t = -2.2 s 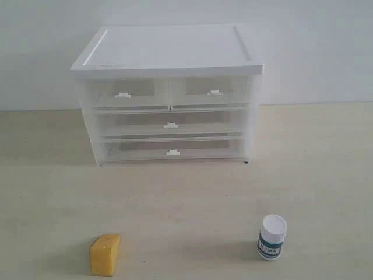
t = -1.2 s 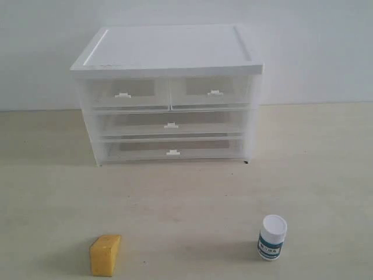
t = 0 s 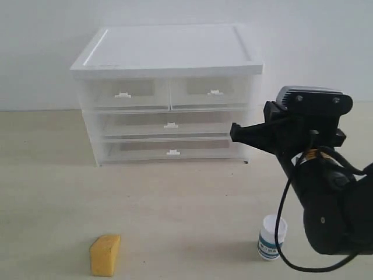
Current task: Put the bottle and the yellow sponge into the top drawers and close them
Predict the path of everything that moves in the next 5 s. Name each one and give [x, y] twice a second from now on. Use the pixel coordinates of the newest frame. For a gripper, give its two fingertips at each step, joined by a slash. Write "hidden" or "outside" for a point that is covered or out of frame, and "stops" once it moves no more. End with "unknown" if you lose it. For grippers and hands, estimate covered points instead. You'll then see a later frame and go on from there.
small clear plastic drawer: [209, 92] [209, 92] [209, 92] [209, 92] [209, 92] [209, 92] [209, 92] [209, 92] [213, 95] [219, 105] [221, 112]
robot's right gripper: [270, 106]/[270, 106] [229, 101]/[245, 101] [209, 106]/[243, 106] [199, 108]/[235, 108] [200, 109]/[237, 109] [200, 90]/[238, 90] [206, 100]/[241, 99] [205, 95]/[239, 95] [207, 100]/[222, 98] [212, 123]/[229, 121] [198, 133]/[244, 131]

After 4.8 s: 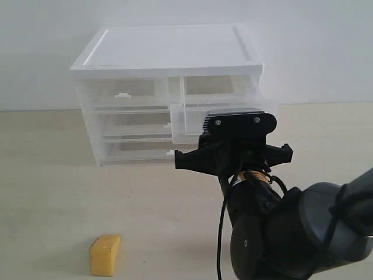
white bottle with teal label: hidden hidden hidden [272, 237] [272, 237] [272, 237] [272, 237] [272, 237] [279, 236] [284, 213] [272, 143]
robot's right gripper: [207, 128]/[235, 126] [200, 153]/[244, 149] [200, 190]/[203, 188] [259, 222]/[260, 222] [298, 229]/[328, 190] [267, 227]/[299, 203] [259, 240]/[289, 218] [253, 235]/[283, 214] [261, 238]/[277, 227] [266, 232]/[280, 219] [251, 151]/[258, 134]

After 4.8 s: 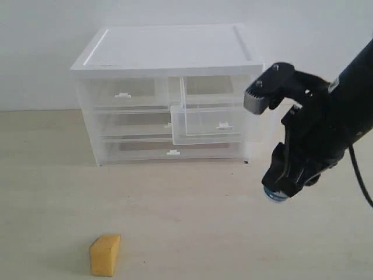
white bottle with teal label: [283, 181] [255, 85] [226, 71] [217, 83] [222, 105] [228, 117] [228, 117] [228, 117] [228, 117] [228, 116] [226, 108]
robot's right gripper: [267, 188]/[278, 171] [245, 87]/[250, 70] [221, 72]/[224, 57] [209, 82]/[212, 71] [207, 89]/[212, 75] [209, 73]/[218, 62] [265, 57]/[265, 57] [334, 21]/[334, 21] [254, 108]/[254, 108] [214, 142]/[214, 142] [208, 121]/[208, 121]

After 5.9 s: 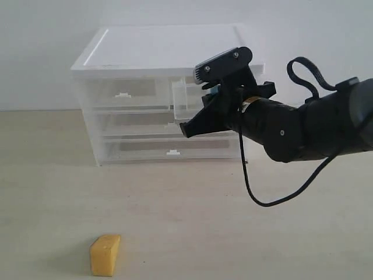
robot's right gripper: [209, 100]/[209, 100] [215, 85]/[215, 85] [208, 111]/[208, 111] [251, 121]/[251, 121] outside outside outside outside outside outside outside

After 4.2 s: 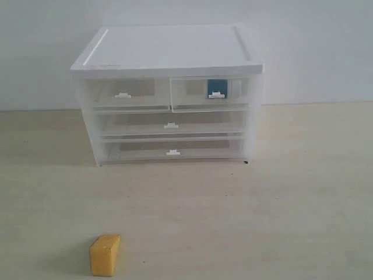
robot's left gripper: outside outside outside outside outside outside [71, 106]/[74, 106] [99, 112]/[142, 115] [94, 93]/[136, 97] [99, 113]/[138, 114] [100, 94]/[139, 96]

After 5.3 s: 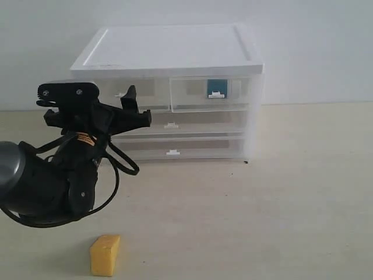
small clear plastic drawer: [126, 94] [126, 94] [126, 94] [126, 94] [126, 94] [125, 95] [120, 102] [115, 110] [115, 113] [117, 114] [118, 118]
robot's left gripper: [93, 91]/[132, 91] [98, 91]/[136, 92] [100, 90]/[138, 91] [106, 100]/[135, 100] [108, 97]/[140, 98] [113, 99]/[129, 99] [107, 111]/[125, 112] [101, 130]/[121, 129] [102, 134]/[122, 133] [105, 133]/[125, 132] [94, 135]/[140, 133]

